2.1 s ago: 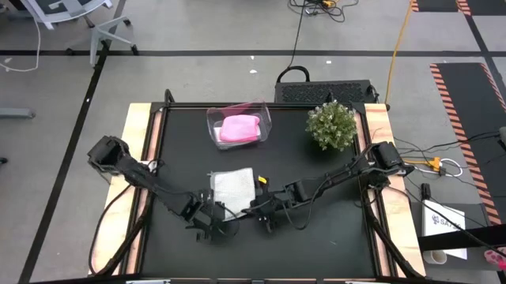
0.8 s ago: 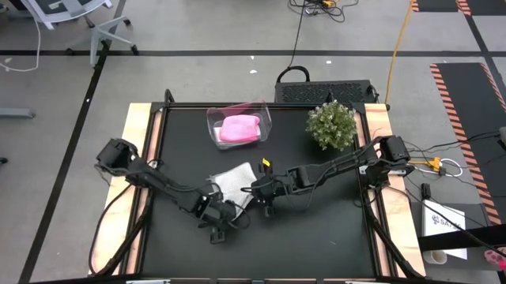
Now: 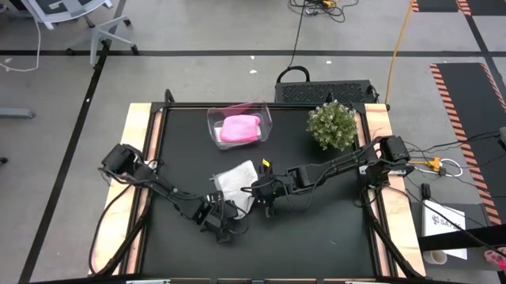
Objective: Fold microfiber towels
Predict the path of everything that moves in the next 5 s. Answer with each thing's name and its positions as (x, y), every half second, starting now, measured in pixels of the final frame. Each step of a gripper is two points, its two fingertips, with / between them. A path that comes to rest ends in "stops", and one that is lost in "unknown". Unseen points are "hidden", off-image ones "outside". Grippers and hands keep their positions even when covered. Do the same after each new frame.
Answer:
white microfiber towel: (236, 189) (236, 192) (236, 184) (236, 176) (236, 169) stops
left gripper: (236, 219)/(236, 215) (227, 211)/(227, 207) (225, 192)/(225, 189) (224, 175)/(224, 172) (222, 165)/(222, 162) (222, 164)/(222, 161) (227, 170)/(227, 163) (228, 175)/(228, 170) stops
right gripper: (242, 191)/(241, 189) (240, 187)/(240, 185) (240, 171)/(239, 168) (240, 157)/(239, 154) (240, 150)/(239, 148) (244, 141)/(243, 138) (246, 149)/(245, 146) (247, 143)/(246, 141) (246, 141)/(245, 138) (253, 156)/(251, 139) (255, 164)/(255, 139)

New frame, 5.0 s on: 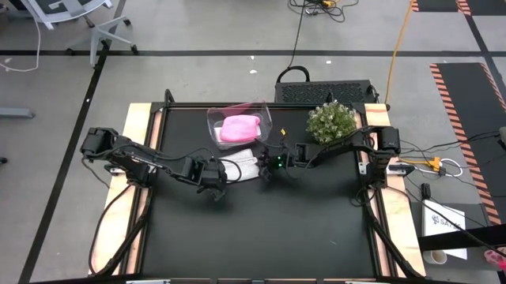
white microfiber towel: (236, 166) (236, 166) (237, 164) (237, 162) (237, 164) (238, 178) (239, 195) stops
left gripper: (228, 175)/(228, 172) (228, 175)/(228, 172) (233, 173)/(233, 169) (236, 170)/(236, 167) (235, 169)/(235, 166) (235, 184)/(235, 180) (235, 200)/(235, 197) stops
right gripper: (255, 164)/(255, 139) (251, 159)/(259, 134) (249, 155)/(261, 130) (247, 152)/(263, 126) (251, 154)/(265, 126) (265, 161)/(272, 135) (252, 196)/(262, 174) (240, 206)/(250, 185) (247, 201)/(253, 177) (245, 193)/(254, 172) (246, 185)/(256, 166)

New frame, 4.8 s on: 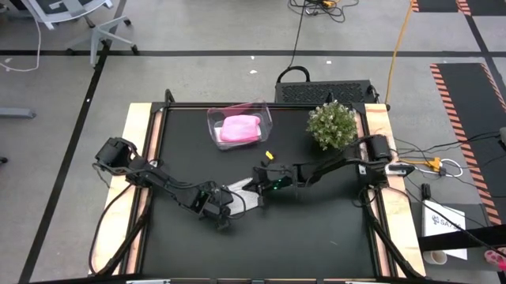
left gripper: (233, 202)/(233, 199) (233, 202)/(233, 199) (233, 202)/(233, 199) (233, 202)/(233, 199) (233, 202)/(233, 199) (233, 202)/(232, 198) (225, 206)/(221, 197) (222, 209)/(217, 196) (220, 211)/(213, 195) stops
right gripper: (243, 189)/(254, 169) (250, 181)/(259, 163) (258, 173)/(263, 156) (258, 191)/(263, 169) (255, 202)/(261, 178) (250, 202)/(257, 180) (249, 199)/(256, 181) stops

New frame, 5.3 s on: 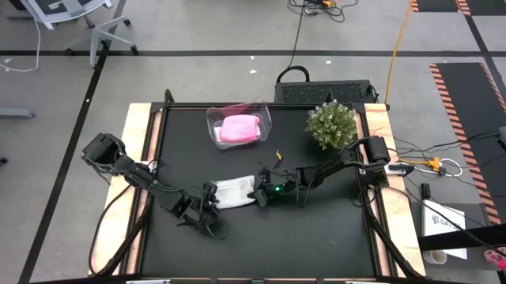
white microfiber towel: (234, 192) (235, 188) (237, 185) (237, 158) (236, 123) (236, 122) (236, 128) (235, 128) (234, 128) (232, 127) (229, 127)
clear plastic container: (239, 125) (239, 125) (239, 125) (239, 125) (239, 125) (237, 126) (235, 126) (233, 125) (232, 125) stops
pink microfiber towel: (240, 129) (240, 129) (240, 129) (240, 129) (240, 129) (238, 129) (236, 128) (235, 127) (234, 127) (232, 128) (229, 127)
left gripper: (221, 204)/(216, 191) (220, 192)/(217, 188) (223, 190)/(220, 187) (226, 167)/(224, 164) (228, 130)/(226, 127) (227, 125)/(225, 121) (228, 132)/(225, 126) (231, 132)/(226, 124) (231, 136)/(225, 126) (222, 145)/(216, 133) (205, 150)/(198, 137)
right gripper: (247, 196)/(255, 179) (247, 196)/(256, 180) (246, 190)/(251, 182) (241, 163)/(244, 159) (243, 133)/(244, 129) (246, 127)/(248, 123) (247, 132)/(251, 121) (248, 130)/(254, 112) (247, 124)/(253, 106) (244, 125)/(249, 109) (240, 124)/(243, 111)

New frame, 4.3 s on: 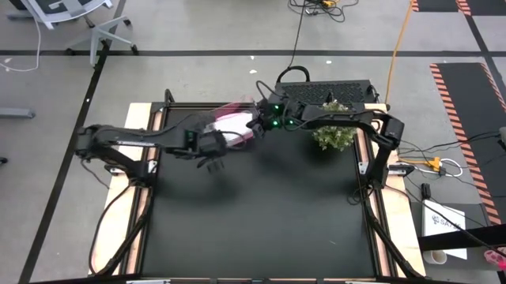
white microfiber towel: (233, 128) (230, 127) (228, 126) (228, 126) (228, 126) (229, 126) (231, 126) (231, 127) (230, 134) (228, 148) (227, 155)
clear plastic container: (232, 125) (230, 125) (227, 125) (227, 125) (227, 125) (228, 125) (229, 125) (230, 125) (230, 131) (227, 143) (226, 149)
left gripper: (229, 143)/(223, 131) (212, 148)/(205, 135) (195, 153)/(187, 140) (196, 152)/(188, 139) (196, 152)/(188, 138) (198, 147)/(191, 135) (210, 138)/(205, 128) (230, 129)/(227, 123) (244, 128)/(243, 125) (247, 140)/(246, 137) (248, 143)/(247, 140)
right gripper: (246, 125)/(251, 108) (242, 125)/(245, 110) (238, 124)/(239, 113) (239, 124)/(239, 113) (240, 123)/(240, 113) (240, 118)/(240, 110) (246, 111)/(247, 105) (265, 112)/(265, 108) (274, 114)/(274, 112) (269, 119)/(269, 116) (266, 121)/(267, 118)

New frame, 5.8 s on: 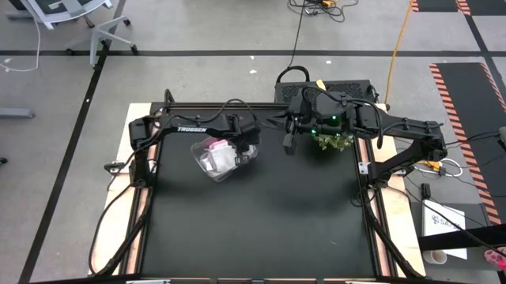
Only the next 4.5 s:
left gripper: (249, 143)/(248, 140) (242, 136)/(240, 134) (243, 144)/(241, 140) (237, 136)/(236, 133) (202, 148)/(202, 144) (193, 163)/(192, 161) (183, 179)/(183, 177) (184, 155)/(183, 153) (189, 151)/(188, 148) (189, 153)/(188, 151)
right gripper: (266, 121)/(267, 118) (266, 121)/(267, 118) (266, 121)/(267, 118) (266, 121)/(267, 119) (267, 140)/(268, 138) (289, 153)/(290, 151) (311, 166)/(312, 163) (319, 152)/(320, 150) (315, 151)/(316, 148) (312, 157)/(313, 154)

